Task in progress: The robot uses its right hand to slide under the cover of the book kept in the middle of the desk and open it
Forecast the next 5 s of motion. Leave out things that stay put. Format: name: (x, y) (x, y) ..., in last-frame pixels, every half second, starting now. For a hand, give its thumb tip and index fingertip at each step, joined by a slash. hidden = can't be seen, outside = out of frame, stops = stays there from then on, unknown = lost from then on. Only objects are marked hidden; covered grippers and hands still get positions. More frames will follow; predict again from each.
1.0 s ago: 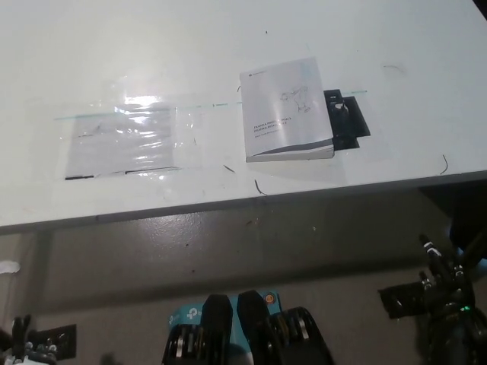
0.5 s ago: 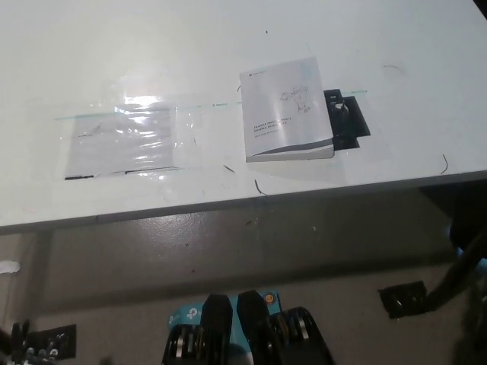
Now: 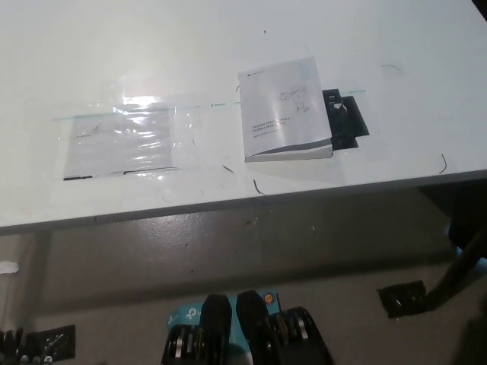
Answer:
white paperback book: (285, 111) (285, 111) (285, 111) (285, 111) (285, 111) (285, 110) (285, 109) (284, 107) (281, 106) (265, 105) (249, 115)
right black robot hand: outside outside (406, 90)/(410, 122) (362, 107)/(366, 132) (339, 109)/(345, 136) (323, 97)/(333, 125) (304, 99)/(318, 126) (276, 101)/(294, 122) (240, 74)/(259, 88) (201, 87)/(224, 89) (196, 130)/(224, 128)
left black robot hand: (9, 332)/(37, 357) (0, 332)/(20, 362) outside outside outside outside outside outside outside outside outside

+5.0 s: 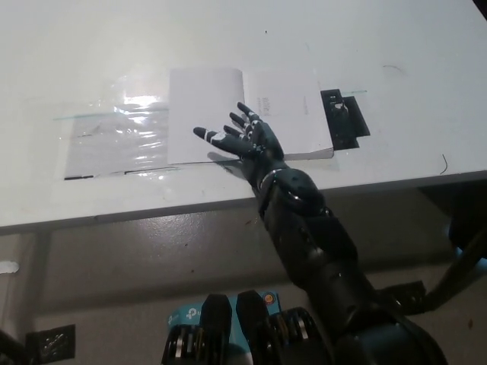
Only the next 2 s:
right black robot hand: (196, 130)/(224, 128) (184, 144)/(214, 135) (218, 90)/(242, 87) (333, 28)/(333, 52) (441, 100)/(430, 113)

